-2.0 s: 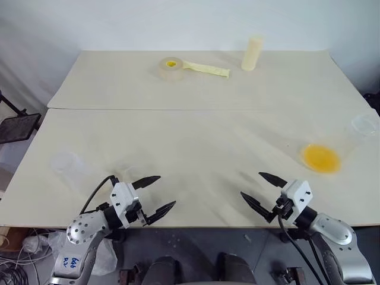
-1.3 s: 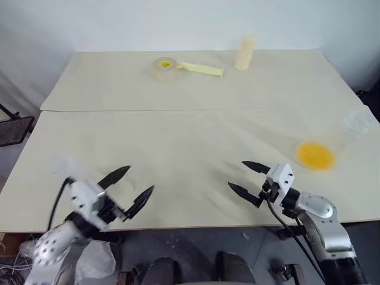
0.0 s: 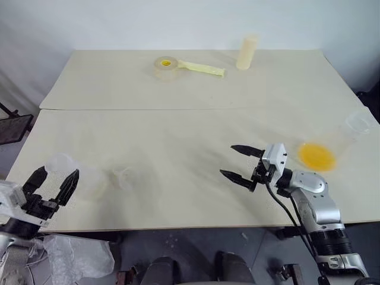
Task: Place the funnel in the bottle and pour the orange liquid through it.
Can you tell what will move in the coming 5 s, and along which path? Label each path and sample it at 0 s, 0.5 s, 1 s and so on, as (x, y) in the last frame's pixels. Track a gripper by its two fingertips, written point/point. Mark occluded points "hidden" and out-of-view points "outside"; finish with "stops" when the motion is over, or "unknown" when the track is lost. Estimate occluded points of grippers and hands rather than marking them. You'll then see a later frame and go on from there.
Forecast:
small frosted conical bottle: (77, 177) (78, 151) (153, 128) (198, 137) (204, 140) (200, 137) stops
clear funnel: (123, 178) (125, 176) (125, 176) (126, 176) (127, 175) (127, 175) (127, 175) (126, 175) (126, 175) (125, 170) (128, 149)
left gripper: (45, 166)/(78, 169) (59, 133)/(81, 142) (149, 112)/(160, 127) (200, 120)/(207, 138) (206, 122)/(215, 145) (193, 116)/(207, 138) (167, 124)/(179, 144) (95, 153)/(114, 173) (94, 166)/(115, 186) (113, 155)/(126, 169) (122, 141)/(125, 144)
right gripper: (230, 147)/(220, 170) (240, 148)/(229, 173) (248, 154)/(236, 179) (252, 155)/(238, 179) (254, 154)/(239, 177) (254, 153)/(239, 178) (252, 155)/(238, 180) (247, 153)/(237, 180) (237, 147)/(230, 175) (237, 147)/(228, 174) (241, 149)/(230, 176)

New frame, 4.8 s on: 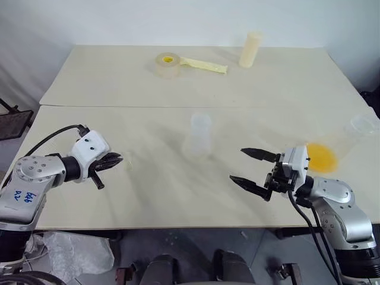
clear funnel: (125, 163) (132, 128) (162, 92) (180, 86) (184, 95) (183, 100) (183, 106) (186, 111) (192, 112) (199, 109) (201, 111)
left gripper: (121, 155)/(123, 159) (123, 119)/(126, 122) (157, 90)/(159, 92) (174, 85)/(176, 88) (177, 93)/(179, 95) (177, 98)/(179, 100) (177, 104)/(179, 106) (179, 109)/(182, 112) (186, 108)/(188, 111) (197, 100)/(199, 103) (175, 87)/(181, 98)
right gripper: (240, 150)/(229, 176) (242, 149)/(230, 175) (241, 142)/(229, 169) (242, 143)/(228, 169) (243, 147)/(228, 172) (243, 149)/(228, 174) (244, 150)/(229, 175) (244, 150)/(228, 175) (245, 149)/(228, 174) (245, 147)/(228, 172) (251, 145)/(233, 169)

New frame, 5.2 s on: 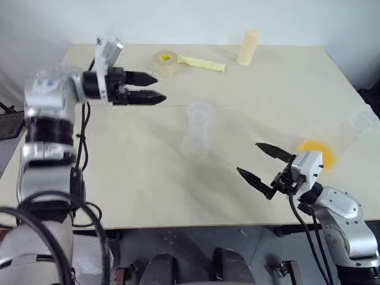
large clear conical flask: (332, 143) (334, 144) (337, 145) (336, 145) (329, 140) (300, 124) (271, 108) (251, 89) (242, 71) (235, 63) (232, 63)
left gripper: (158, 81)/(166, 98) (149, 135)/(151, 163) (148, 130)/(152, 159) (145, 130)/(150, 158) (141, 129)/(149, 157) (142, 124)/(150, 152) (143, 118)/(150, 147) (143, 115)/(151, 144) stops
right gripper: (255, 144)/(236, 167) (287, 151)/(261, 169) (343, 166)/(307, 175) (374, 148)/(335, 150) (363, 124)/(325, 125) (312, 104)/(284, 116) (261, 84)/(244, 107) (223, 69)/(216, 98) (209, 68)/(208, 93) (199, 71)/(201, 93) (195, 75)/(198, 95)

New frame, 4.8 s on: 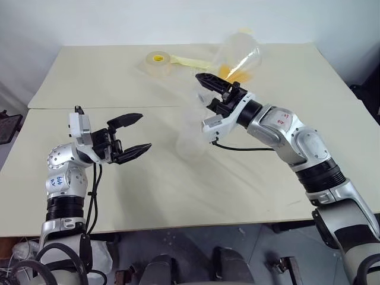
large clear conical flask: (232, 64) (231, 62) (231, 58) (231, 52) (227, 51) (229, 43) (232, 48) (259, 77) (285, 113) (286, 123) (288, 123)
left gripper: (143, 115)/(152, 144) (143, 115)/(152, 144) (144, 115)/(152, 144) (144, 115)/(152, 144) (144, 115)/(152, 144) (144, 115)/(152, 144) (144, 114)/(152, 143) (146, 113)/(155, 140) (146, 111)/(157, 133) (144, 116)/(156, 134) (143, 126)/(153, 146)
right gripper: (195, 75)/(198, 95) (194, 76)/(198, 95) (194, 75)/(199, 93) (194, 73)/(199, 90) (191, 76)/(197, 92) (191, 72)/(199, 87) (194, 70)/(200, 88) (250, 75)/(240, 83) (311, 90)/(285, 88) (322, 92)/(292, 93) (300, 99)/(274, 116)

